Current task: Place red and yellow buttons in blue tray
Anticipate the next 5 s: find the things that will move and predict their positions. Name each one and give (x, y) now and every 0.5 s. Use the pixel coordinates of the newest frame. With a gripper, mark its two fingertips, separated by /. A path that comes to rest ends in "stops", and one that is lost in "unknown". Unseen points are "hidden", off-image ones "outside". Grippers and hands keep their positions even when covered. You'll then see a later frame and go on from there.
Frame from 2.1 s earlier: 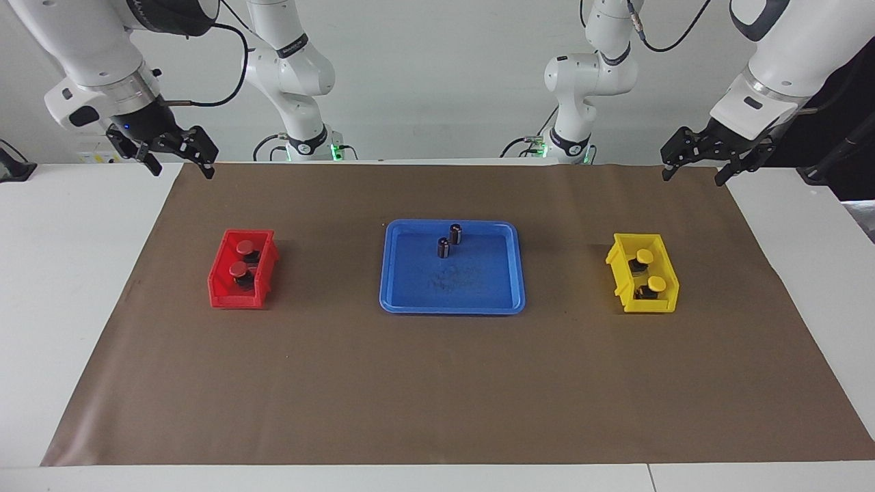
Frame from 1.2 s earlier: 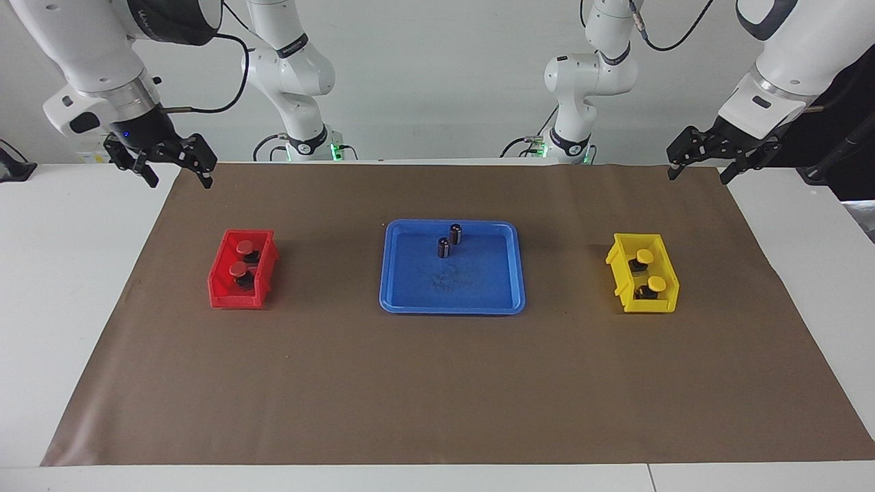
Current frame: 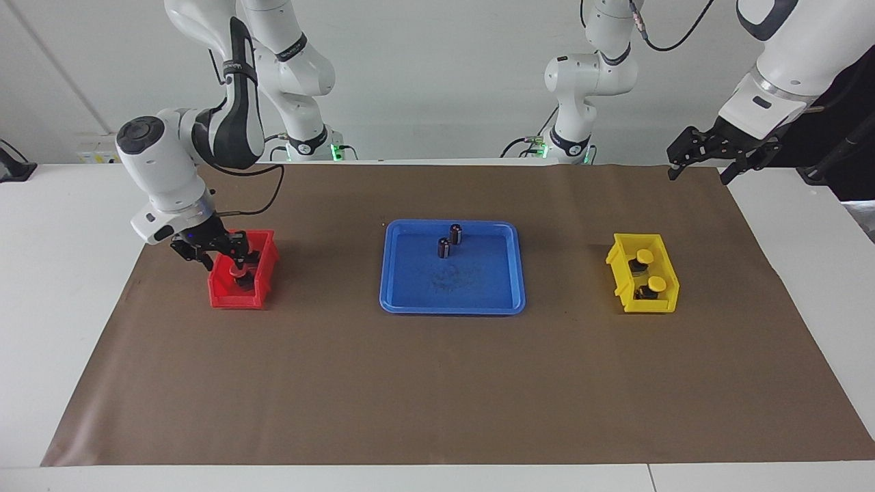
red push button: (241, 275) (241, 275) (241, 275) (241, 275) (236, 268) (289, 263) (405, 275) (440, 278) stops
robot's left gripper: (675, 176)/(724, 180) (675, 176)/(724, 180) (675, 176)/(724, 180) (674, 176)/(723, 180) (671, 176)/(720, 179) (674, 213)/(720, 214) (662, 264)/(698, 266) (661, 279)/(688, 279) (649, 284)/(675, 283) (646, 283)/(671, 283) (654, 279)/(671, 279)
robot's right gripper: (211, 268)/(239, 267) (218, 273)/(243, 272) (221, 274)/(246, 273) (225, 274)/(248, 273) (225, 271)/(242, 270) (252, 257)/(273, 256) (408, 271)/(426, 273) (433, 275)/(450, 277) (429, 275)/(453, 278) (309, 269)/(353, 272) (226, 237)/(260, 234)

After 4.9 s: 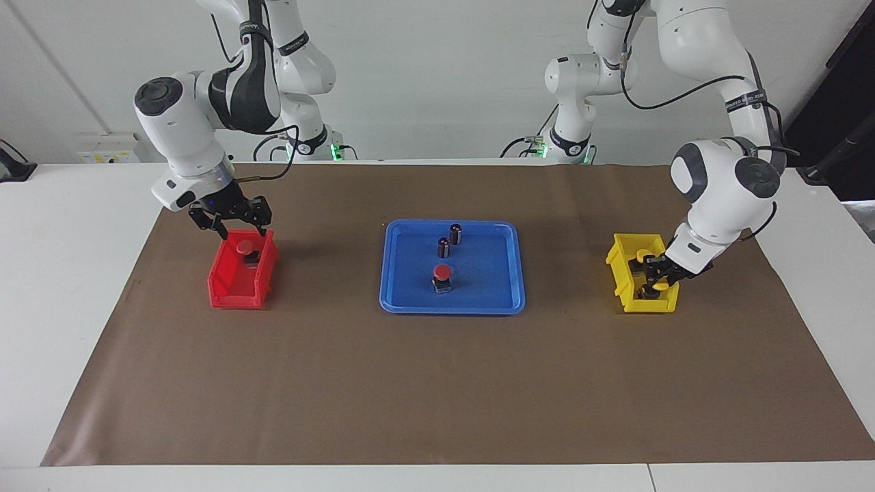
red push button: (247, 253) (247, 253) (247, 253) (247, 253) (247, 252) (256, 251) (303, 256) (396, 277) (401, 286) stops
yellow push button: (654, 288) (594, 284) (535, 279) (484, 274) stops
robot's left gripper: (651, 285)/(668, 284) (620, 252)/(639, 252) (490, 259)/(507, 257) (476, 271)/(492, 269) (464, 270)/(499, 265) (563, 255)/(605, 252) (667, 260)/(698, 260) (651, 255)/(674, 256) (642, 254)/(665, 255) (638, 258)/(660, 259) (645, 253)/(662, 254)
robot's right gripper: (226, 237)/(264, 235) (221, 243)/(247, 241) (227, 256)/(251, 253) (232, 257)/(256, 255) (237, 255)/(258, 253) (231, 252)/(249, 249) (315, 256)/(335, 255) (396, 277)/(414, 278) (392, 284)/(409, 285) (390, 280)/(412, 282) (286, 256)/(332, 263)

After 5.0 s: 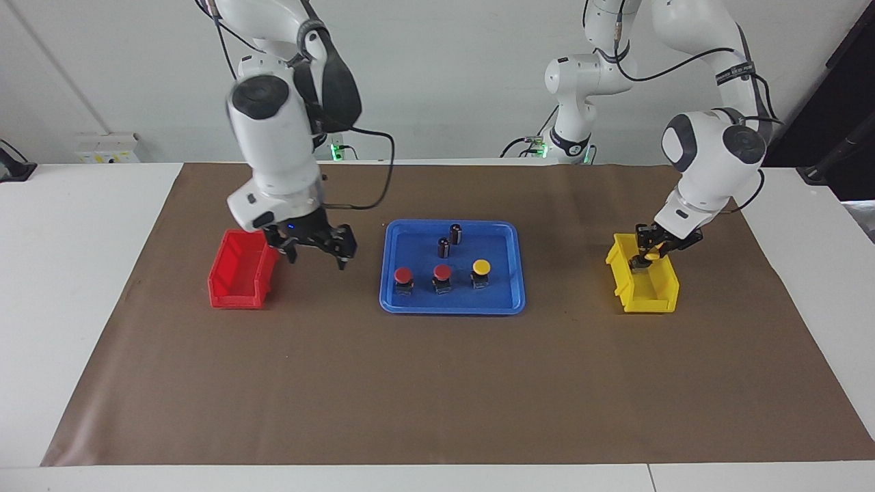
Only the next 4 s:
yellow push button: (644, 260) (601, 241) (523, 257) (512, 265) (506, 267) stops
robot's left gripper: (644, 255)/(661, 255) (599, 231)/(617, 229) (507, 258)/(523, 256) (506, 263)/(521, 260) (501, 262)/(517, 259) (500, 264)/(522, 260) (508, 264)/(546, 257) (590, 248)/(633, 241) (667, 208)/(716, 207)
robot's right gripper: (293, 259)/(338, 265) (174, 183)/(225, 188) (161, 179)/(211, 184) stops

